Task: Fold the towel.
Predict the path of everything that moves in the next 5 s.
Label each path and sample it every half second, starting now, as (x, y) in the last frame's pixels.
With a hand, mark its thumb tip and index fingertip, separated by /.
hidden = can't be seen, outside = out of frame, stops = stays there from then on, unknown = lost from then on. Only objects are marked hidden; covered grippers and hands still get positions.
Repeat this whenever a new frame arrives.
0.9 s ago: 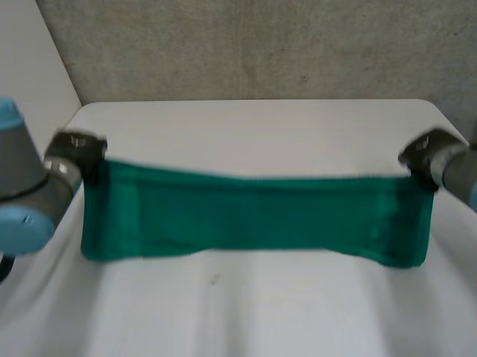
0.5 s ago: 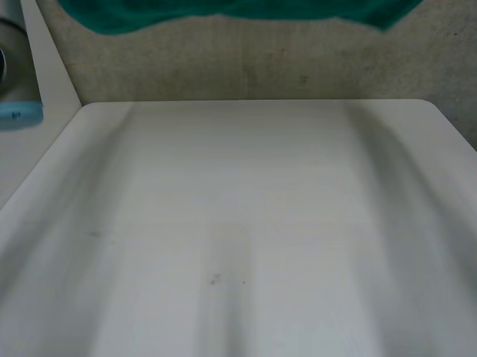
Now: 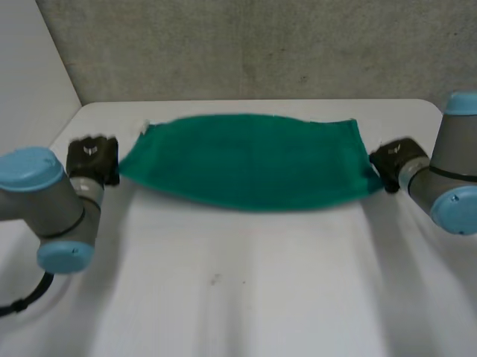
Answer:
green towel: (250, 161) (265, 217) (262, 199) (262, 199) (274, 200) (285, 202) (292, 203) (269, 208) (259, 211) (253, 212) (246, 214)
left robot hand: (118, 175)/(118, 163) (89, 246)/(95, 233) (124, 173)/(127, 162) (133, 170)/(137, 117) (135, 192)/(139, 134) (137, 213)/(142, 150) (134, 213)/(139, 148) (145, 216)/(152, 150) (169, 224)/(173, 160) (194, 233)/(194, 172) (219, 243)/(216, 184)
right robot hand: (382, 178)/(372, 164) (435, 239)/(423, 226) (391, 170)/(385, 158) (399, 158)/(385, 109) (424, 181)/(414, 148) (449, 203)/(443, 187) (283, 154)/(260, 131) (286, 190)/(254, 145) (284, 208)/(255, 157) (280, 220)/(258, 169) (277, 231)/(260, 180)

